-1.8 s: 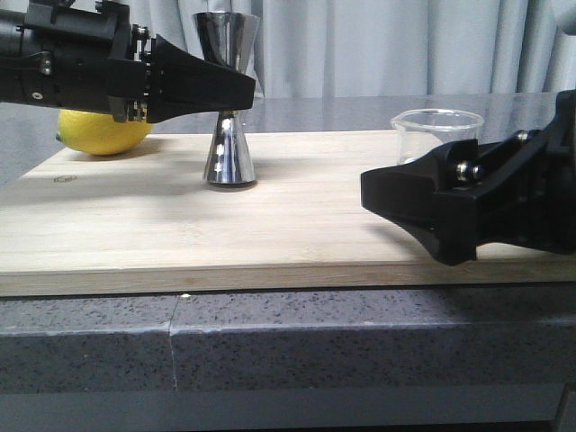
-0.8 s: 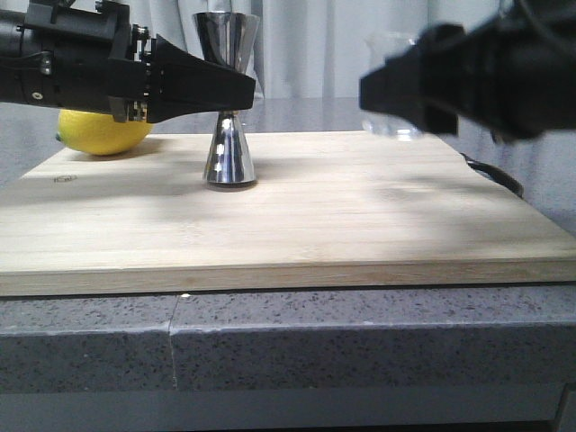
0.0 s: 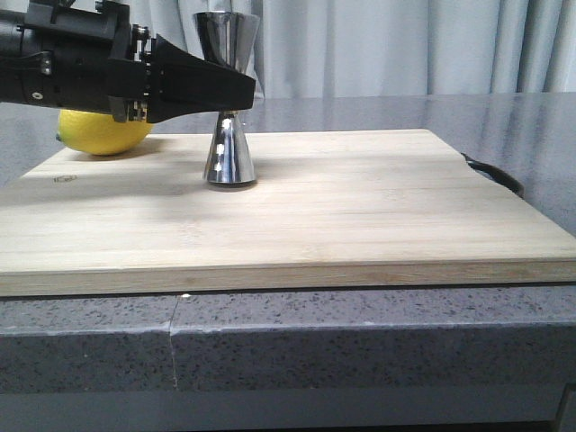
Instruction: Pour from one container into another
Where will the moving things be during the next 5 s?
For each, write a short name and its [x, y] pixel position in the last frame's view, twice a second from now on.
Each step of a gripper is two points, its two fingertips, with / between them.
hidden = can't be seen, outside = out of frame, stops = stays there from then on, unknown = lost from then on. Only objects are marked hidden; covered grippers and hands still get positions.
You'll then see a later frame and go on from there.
steel jigger: [229, 99] [229, 95] [246, 97] [250, 88] [253, 80] stops
robot's left gripper: [248, 87]/[254, 86] [249, 85]/[255, 85] [267, 82]/[273, 86] [273, 74]/[279, 78] [274, 65]/[281, 69] stops

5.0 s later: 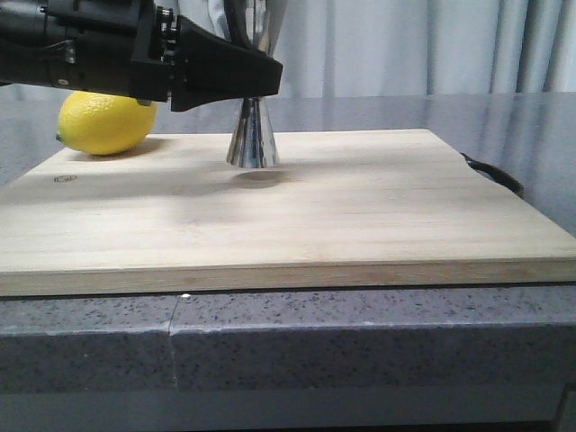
small clear glass beaker: hidden hidden hidden [461, 3] [456, 37] [439, 70] [421, 103] [407, 130] stops
robot's right gripper: outside outside outside outside [441, 40]/[488, 38] [398, 98]/[443, 92] [383, 127]/[426, 118] [376, 132]/[431, 120] [403, 111]/[462, 105] [516, 95]/[574, 90] [542, 85]/outside

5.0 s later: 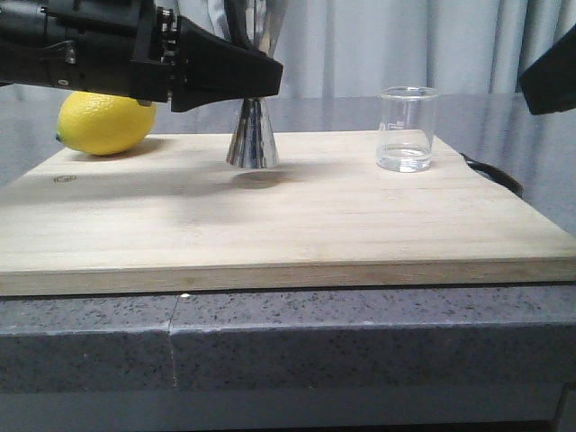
steel jigger: [253, 80] [248, 79] [217, 78] [216, 100] [215, 100] [213, 101] stops
robot's left gripper: [275, 66]/[281, 69] [272, 65]/[278, 69] [237, 64]/[243, 68] [236, 87]/[241, 90] [235, 87]/[240, 91] [233, 86]/[243, 93] [164, 38]/[178, 53] outside outside stops
robot's right gripper: [542, 85]/outside [543, 87]/outside [543, 78]/outside [543, 72]/outside [542, 68]/outside [542, 68]/outside [542, 68]/outside outside outside outside outside

